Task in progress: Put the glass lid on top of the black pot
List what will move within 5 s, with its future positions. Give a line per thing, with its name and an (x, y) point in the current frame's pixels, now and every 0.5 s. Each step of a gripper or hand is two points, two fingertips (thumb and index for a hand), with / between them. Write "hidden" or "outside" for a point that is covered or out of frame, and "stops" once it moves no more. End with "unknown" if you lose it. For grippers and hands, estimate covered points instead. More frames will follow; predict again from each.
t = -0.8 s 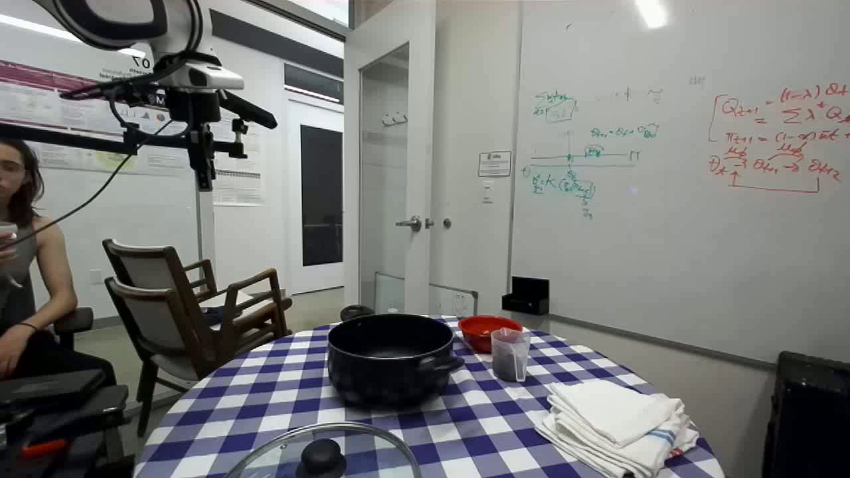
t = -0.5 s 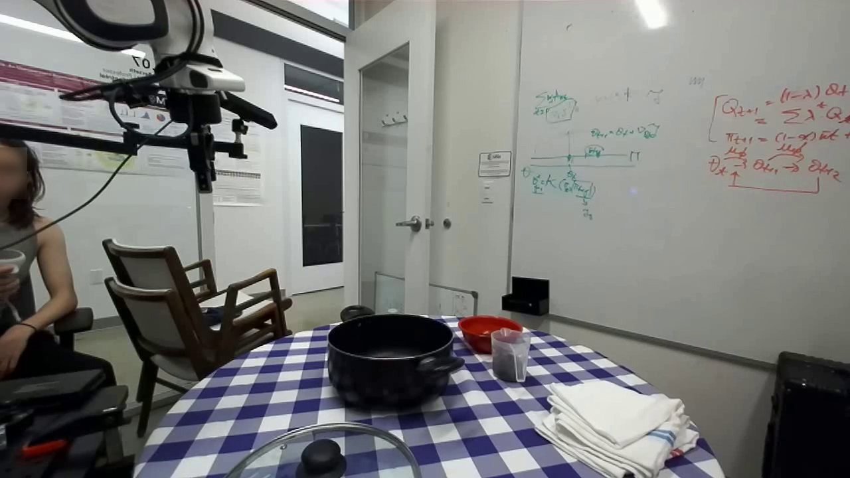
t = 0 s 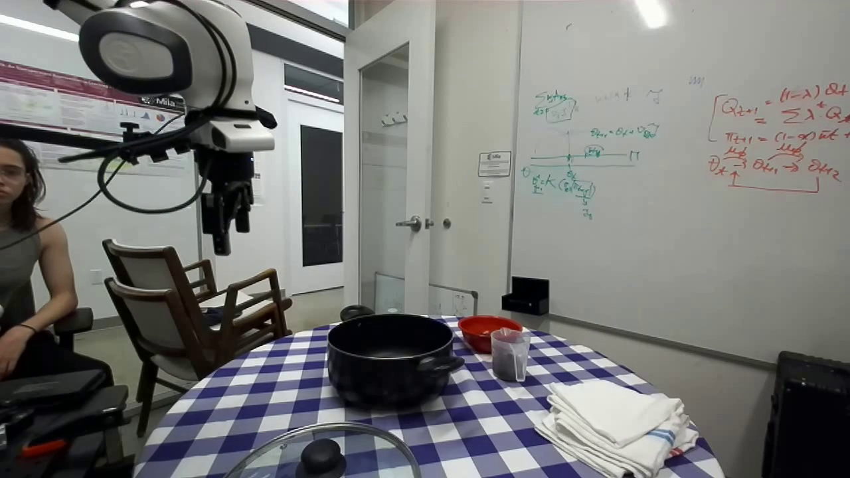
glass lid with black knob: (321, 473) (321, 473) (321, 473) (321, 473) (321, 473) (321, 473) (321, 473) (314, 474) (280, 449) (312, 322) (333, 260)
hand on the right: outside outside outside outside outside outside outside outside outside (90, 263)/(110, 263) (109, 283)/(129, 281)
gripper: (225, 255)/(244, 234) (254, 336)/(289, 305) (288, 397)/(322, 359) (317, 429)/(346, 388) (311, 468)/(342, 423) outside/(332, 439) outside/(326, 452) outside/(320, 453) (264, 453)/(289, 428) (313, 296)/(322, 290) (330, 233)/(328, 231)

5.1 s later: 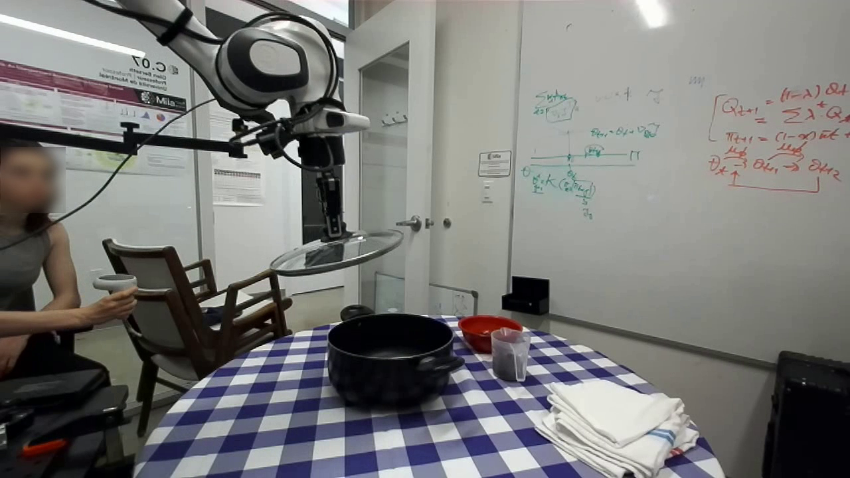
glass lid with black knob: (337, 252) (362, 270) (380, 288) (395, 309) (401, 319) (397, 322) (393, 324) (390, 325) (388, 327) stops
hand on the right: (117, 291)/(137, 288) (122, 308)/(142, 304) (117, 327)/(138, 321) (116, 330)/(136, 326) (105, 327)/(124, 323) (94, 326)/(114, 323) (89, 323)/(109, 320) (89, 324)/(109, 322) (86, 329)/(106, 327) stops
gripper: (337, 237)/(333, 234) (364, 257)/(358, 251) (381, 277)/(375, 269) (396, 299)/(391, 290) (402, 308)/(397, 298) (398, 311)/(393, 301) (394, 313)/(389, 303) (391, 314)/(386, 304) stops

